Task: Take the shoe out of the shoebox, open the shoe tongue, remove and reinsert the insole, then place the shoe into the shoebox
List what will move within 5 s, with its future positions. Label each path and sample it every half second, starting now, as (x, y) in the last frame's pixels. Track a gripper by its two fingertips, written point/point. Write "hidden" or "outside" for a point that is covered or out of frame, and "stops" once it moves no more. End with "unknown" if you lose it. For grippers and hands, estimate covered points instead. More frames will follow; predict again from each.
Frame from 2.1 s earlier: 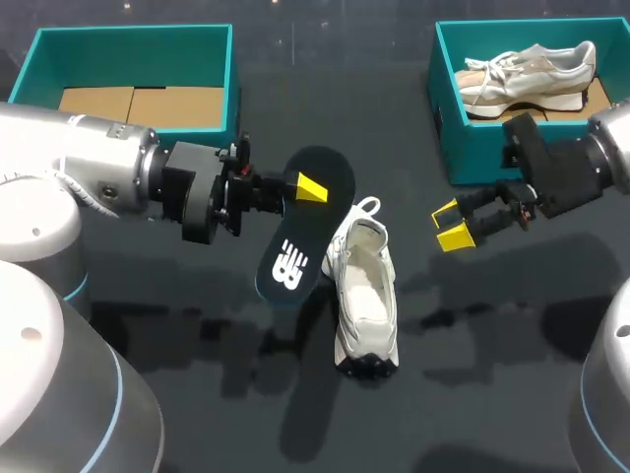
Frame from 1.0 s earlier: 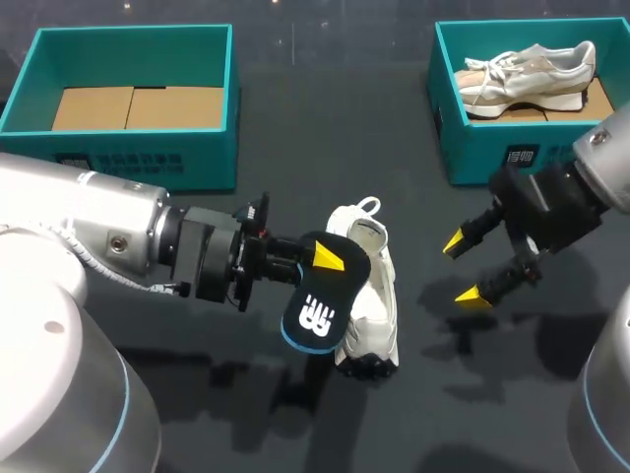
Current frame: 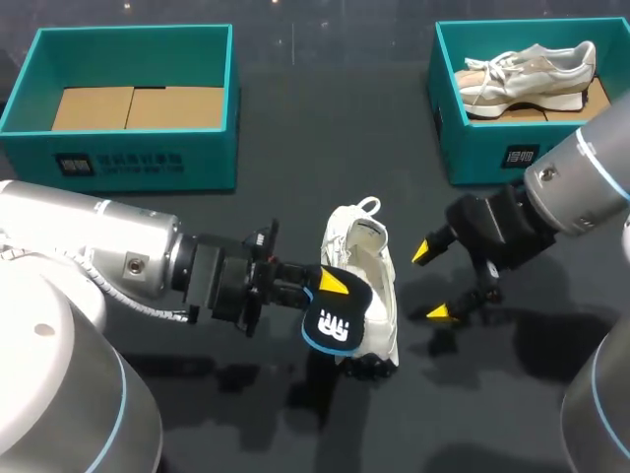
black insole with blue edge: (336, 309) (339, 311) (345, 311) (352, 312) (360, 312) (368, 307) (377, 306) (379, 303) stops
robot's left gripper: (345, 295)/(344, 299) (346, 303)/(345, 307) (351, 303)/(350, 307) (359, 305)/(358, 309) (368, 307)/(367, 311) (376, 302)/(375, 306) (384, 302)/(383, 306) (385, 300)/(385, 304) (388, 296)/(388, 299) (387, 295)/(387, 299) (382, 294)/(382, 298)
robot's right gripper: (431, 319)/(417, 270) (423, 322)/(411, 273) (409, 328)/(401, 279) (401, 330)/(397, 282) stops

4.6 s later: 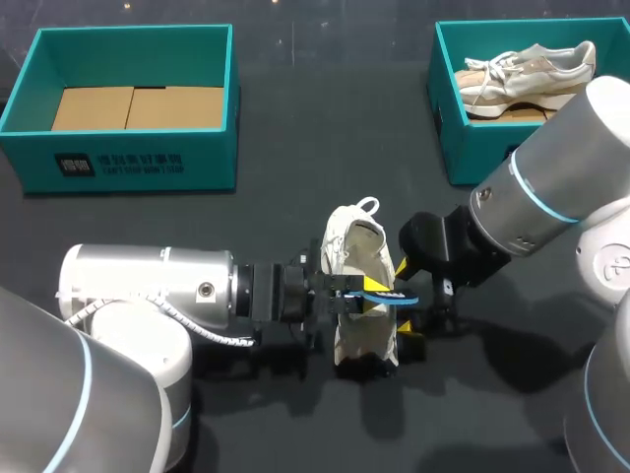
black insole with blue edge: (383, 298) (377, 298) (372, 299) (370, 300) (373, 301) (376, 301) (376, 298) (373, 293) (371, 287) (369, 284) (368, 281)
robot's left gripper: (387, 295)/(386, 299) (381, 294)/(381, 297) (376, 294)/(376, 298) (371, 294)/(371, 297) (376, 284)/(376, 301) (380, 287)/(380, 296) (371, 293)/(371, 297) (372, 288)/(372, 292) (376, 291)/(376, 295) (369, 296)/(369, 299) (370, 292)/(370, 295)

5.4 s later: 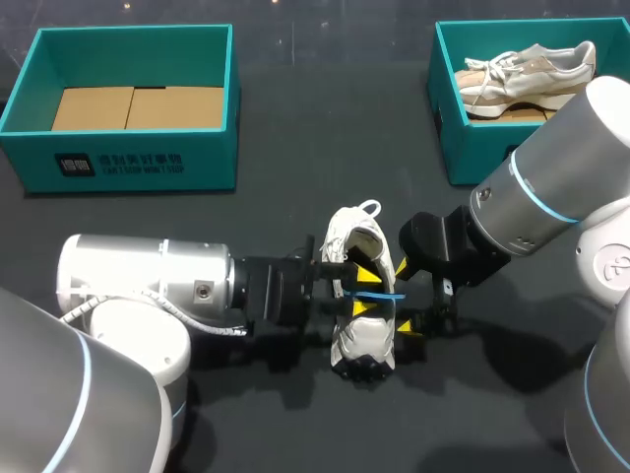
robot's left gripper: (379, 284)/(377, 302) (371, 297)/(371, 300) (376, 291)/(375, 299) (375, 298)/(374, 301) (370, 291)/(370, 294) (381, 285)/(378, 304) (374, 301)/(373, 304) (383, 287)/(378, 305) (371, 289)/(365, 307) (355, 297)/(348, 312) (316, 287)/(306, 301)
robot's right gripper: (402, 333)/(399, 285) (402, 333)/(399, 285) (402, 333)/(399, 285) (402, 333)/(399, 285) (402, 333)/(399, 285) (402, 333)/(399, 285) (402, 333)/(399, 285) (402, 333)/(399, 285) (408, 327)/(406, 280) (462, 325)/(461, 277) (474, 323)/(472, 274)

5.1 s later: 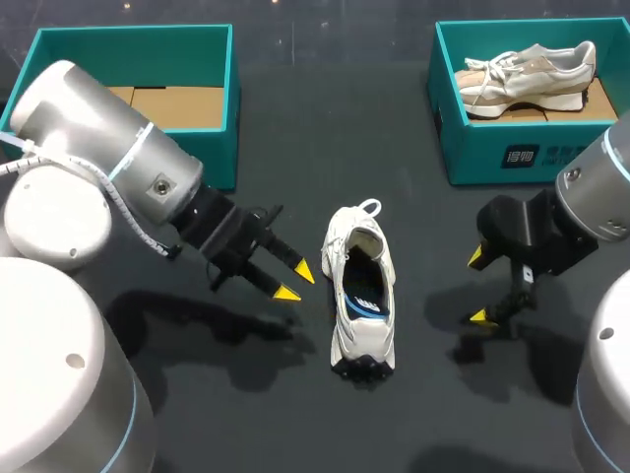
robot's left gripper: (309, 285)/(299, 297) (272, 270)/(272, 271) (262, 251)/(262, 251) (270, 230)/(270, 230) (311, 254)/(311, 254) (327, 280)/(327, 280) (347, 287)/(346, 287) (364, 304)/(364, 304) (367, 320)/(367, 320) (373, 296)/(373, 296) (360, 307)/(360, 307)
robot's right gripper: (476, 323)/(473, 274) (506, 313)/(502, 267) stops

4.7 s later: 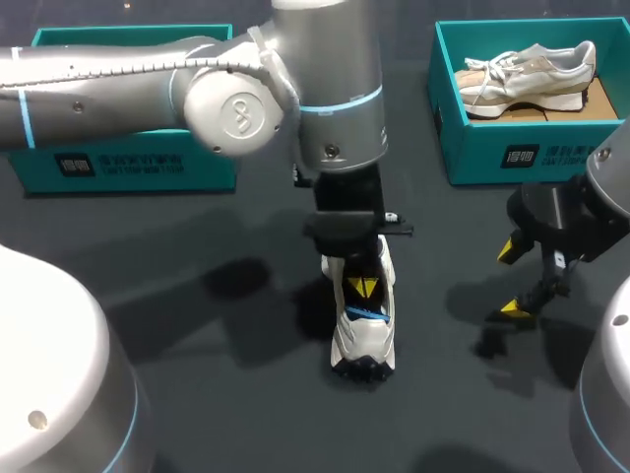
robot's left gripper: (366, 293)/(366, 293) (361, 311)/(361, 311) (360, 323)/(360, 323) (365, 319)/(365, 319) (371, 307)/(371, 307) (360, 326)/(360, 326) (367, 327)/(367, 327) (353, 320)/(353, 320) (363, 325)/(363, 325) (372, 319)/(372, 319) (361, 326)/(361, 326)

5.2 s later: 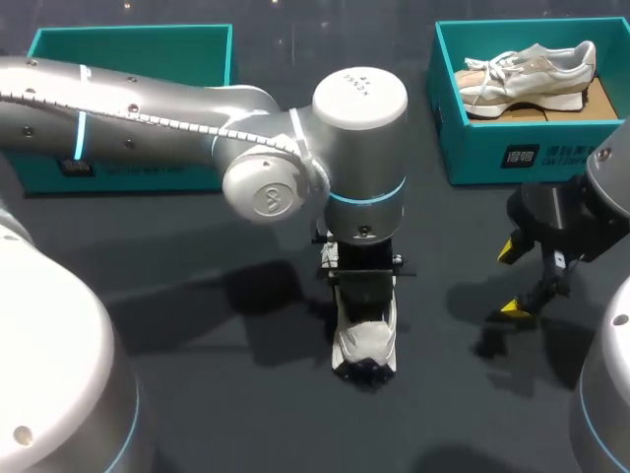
robot's left gripper: (367, 314)/(367, 314) (382, 305)/(382, 305) (377, 332)/(377, 332) (375, 321)/(375, 321) (384, 335)/(384, 335) (373, 345)/(373, 345) (388, 323)/(388, 323) (372, 342)/(371, 342) (376, 325)/(376, 325) (384, 305)/(384, 305) (380, 294)/(380, 294)

